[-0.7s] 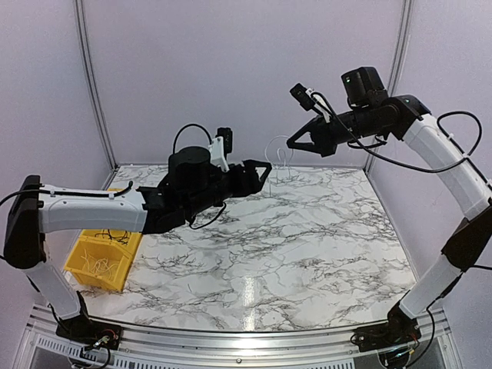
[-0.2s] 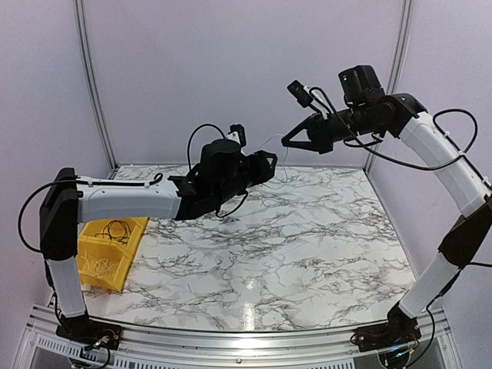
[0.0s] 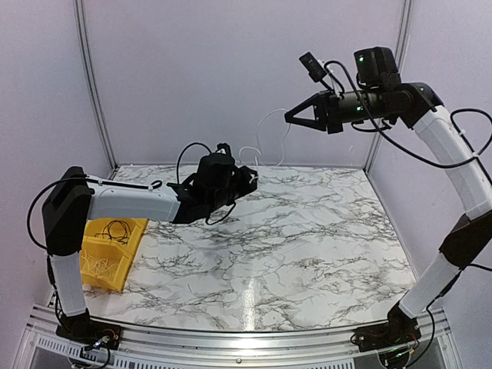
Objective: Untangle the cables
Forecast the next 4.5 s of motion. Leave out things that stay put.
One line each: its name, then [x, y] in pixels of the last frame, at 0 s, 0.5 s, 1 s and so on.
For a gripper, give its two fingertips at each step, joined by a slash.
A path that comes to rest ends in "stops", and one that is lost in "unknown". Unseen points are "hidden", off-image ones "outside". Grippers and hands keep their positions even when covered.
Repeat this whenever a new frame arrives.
thin white cable: [265, 146] [272, 156] [269, 172] [259, 186] [216, 185] [142, 220] [109, 249] [96, 260] stops
robot's left gripper: [247, 179]/[257, 175] [218, 217]/[231, 213] [220, 162]/[237, 166] [252, 178]/[260, 180] [210, 180]/[210, 180] [124, 203]/[124, 203] [91, 231]/[91, 231] [76, 243]/[78, 239] [71, 229]/[83, 213] [116, 172]/[147, 164]
robot's right gripper: [287, 118]/[287, 118] [291, 116]/[291, 116] [277, 156]/[277, 156] [270, 164]/[270, 164] [281, 169]/[286, 161] [284, 166]/[290, 158] [285, 168]/[291, 159] [285, 169]/[292, 161] [290, 165]/[298, 156] [322, 134]/[339, 128]

